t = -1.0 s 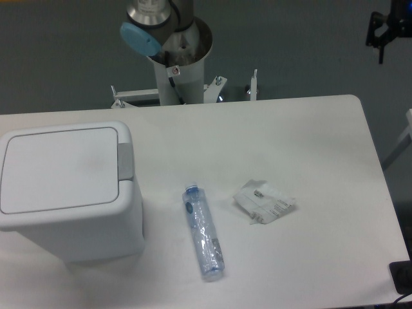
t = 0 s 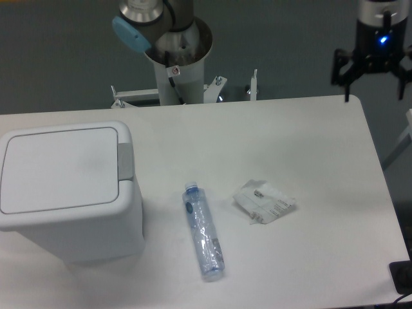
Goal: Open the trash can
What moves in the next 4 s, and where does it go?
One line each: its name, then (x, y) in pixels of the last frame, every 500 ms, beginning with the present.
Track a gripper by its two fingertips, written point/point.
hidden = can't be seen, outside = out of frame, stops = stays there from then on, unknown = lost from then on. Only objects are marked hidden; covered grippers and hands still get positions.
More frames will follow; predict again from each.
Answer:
white trash can lid: (60, 170) (60, 170) (60, 170) (60, 170) (60, 170) (60, 170) (60, 170) (29, 155) (12, 162)
gripper: (396, 96)/(346, 100) (361, 127)/(314, 139) (314, 138)/(267, 145) (229, 145)/(180, 149) (188, 152)/(140, 152) (181, 159)/(134, 159) (175, 163)/(129, 162) (177, 166)/(131, 165) (189, 158)/(138, 157)

